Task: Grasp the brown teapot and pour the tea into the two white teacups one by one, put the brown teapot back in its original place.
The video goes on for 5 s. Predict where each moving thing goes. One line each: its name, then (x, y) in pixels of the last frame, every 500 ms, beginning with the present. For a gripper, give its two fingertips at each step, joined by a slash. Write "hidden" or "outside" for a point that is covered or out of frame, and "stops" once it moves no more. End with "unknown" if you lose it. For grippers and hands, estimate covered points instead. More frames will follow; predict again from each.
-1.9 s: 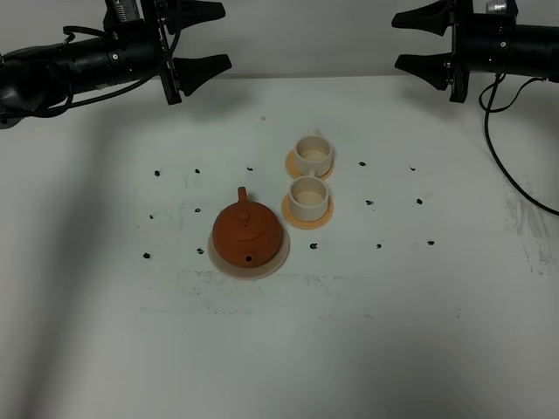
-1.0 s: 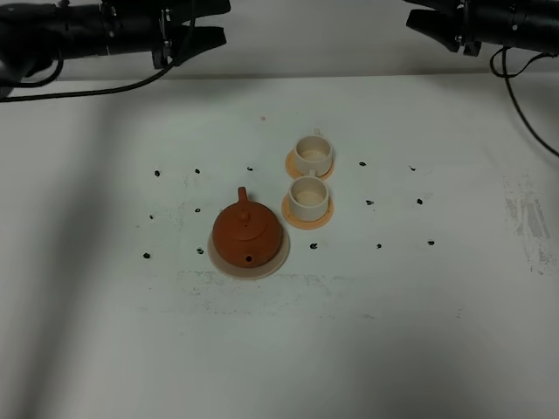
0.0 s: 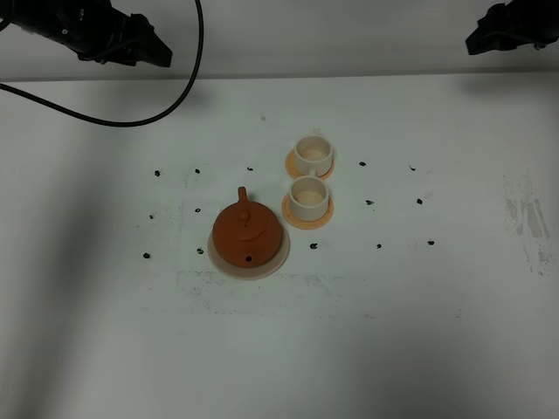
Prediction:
left gripper: (170, 52)/(169, 63) (115, 29)/(129, 51) (95, 20)/(114, 46) (101, 22)/(120, 47) (108, 24)/(126, 48) (135, 44)/(151, 68) (181, 80)/(194, 104) (204, 100)/(215, 124) (224, 119)/(234, 143) (246, 140)/(257, 163) (256, 160)/(268, 179)

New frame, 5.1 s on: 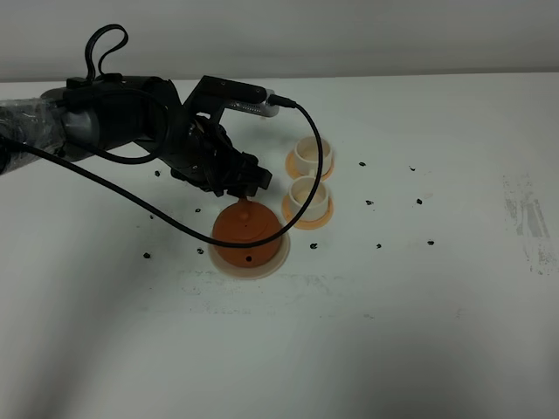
brown teapot: (247, 233) (247, 233) (246, 231) (244, 230) (241, 229) (239, 229) (237, 232) (233, 234) stops
large round beige coaster: (249, 245) (249, 245) (249, 244) (246, 243) (244, 242) (242, 242) (240, 243) (236, 244) stops
left gripper: (257, 162)/(269, 182) (259, 165)/(272, 186) (255, 166)/(265, 188) (249, 164)/(258, 188) (243, 163)/(252, 188) (239, 166)/(247, 192) (232, 178)/(240, 200) (219, 186)/(226, 206) (186, 187)/(184, 210) (151, 190)/(137, 215) (165, 208)/(152, 228)

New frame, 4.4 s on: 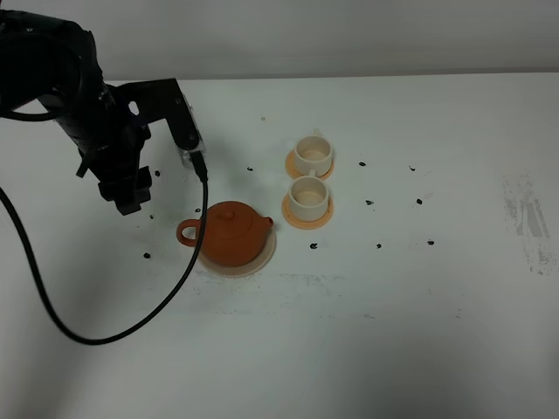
brown teapot: (230, 233) (230, 234) (230, 234) (231, 235) (230, 234) (225, 225) (232, 198) (243, 177) (254, 163) (260, 156) (266, 156)
left gripper: (147, 185)/(133, 211) (161, 203)/(147, 225) (176, 221)/(162, 238) (188, 234)/(175, 247) (190, 228)/(185, 236) (186, 214)/(181, 222) (195, 186)/(190, 193) (207, 162)/(202, 169) (220, 147)/(216, 154) (228, 139)/(224, 146) (236, 137)/(231, 144)

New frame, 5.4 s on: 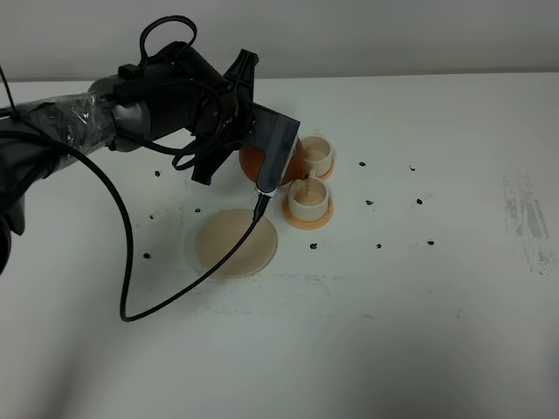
brown teapot: (271, 155) (272, 155) (273, 155) (271, 154) (270, 154) (270, 152) (272, 151) (274, 148) (275, 145) (276, 143) (279, 142)
left gripper: (242, 135)/(238, 142) (244, 134)/(239, 141) (244, 134)/(239, 141) (243, 133)/(239, 140) (243, 132)/(238, 139) (243, 129)/(239, 135) (247, 127)/(242, 133) (249, 123)/(244, 129) (251, 120)/(245, 126) (253, 118)/(248, 124) (255, 116)/(250, 121)

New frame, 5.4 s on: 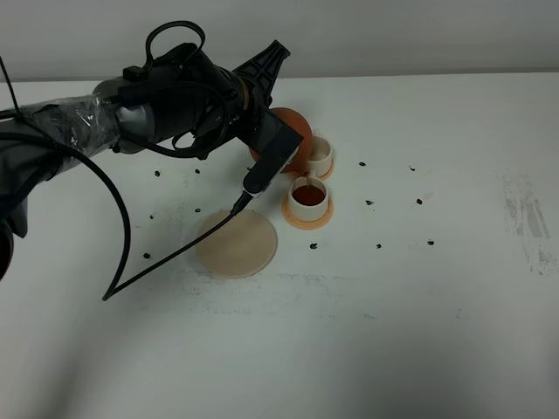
brown teapot: (280, 141) (282, 141) (279, 145) (268, 152) (284, 189) (301, 227) (312, 249) (293, 184) (274, 119) (266, 115) (263, 114)
left gripper: (258, 114)/(252, 120) (259, 114)/(254, 120) (253, 122)/(248, 128) (240, 131)/(235, 138) (252, 172)/(248, 180) (266, 215)/(261, 223) (275, 241)/(270, 249) (256, 178)/(253, 186) (237, 115)/(236, 124) (231, 108)/(230, 117) (229, 105)/(227, 113)

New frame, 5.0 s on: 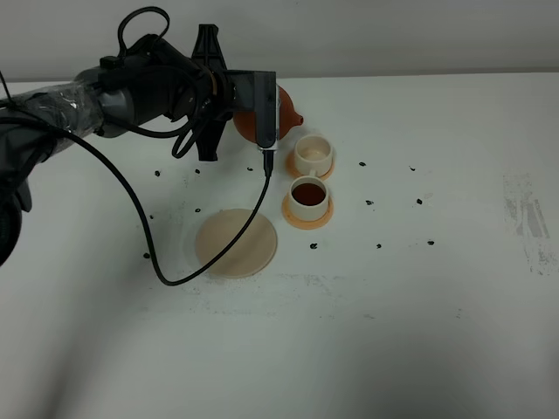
brown teapot: (263, 114) (276, 115) (277, 112) (281, 106) (288, 102) (287, 102) (285, 102) (285, 101) (288, 101) stops
left gripper: (229, 105)/(227, 113) (245, 99)/(243, 106) (250, 90)/(246, 97) (258, 82)/(253, 88) (266, 77)/(261, 82) (268, 76)/(262, 80) (270, 74)/(264, 79) (271, 73)/(264, 77) (275, 72)/(269, 77) (277, 72)/(271, 76) (279, 70)/(273, 74)

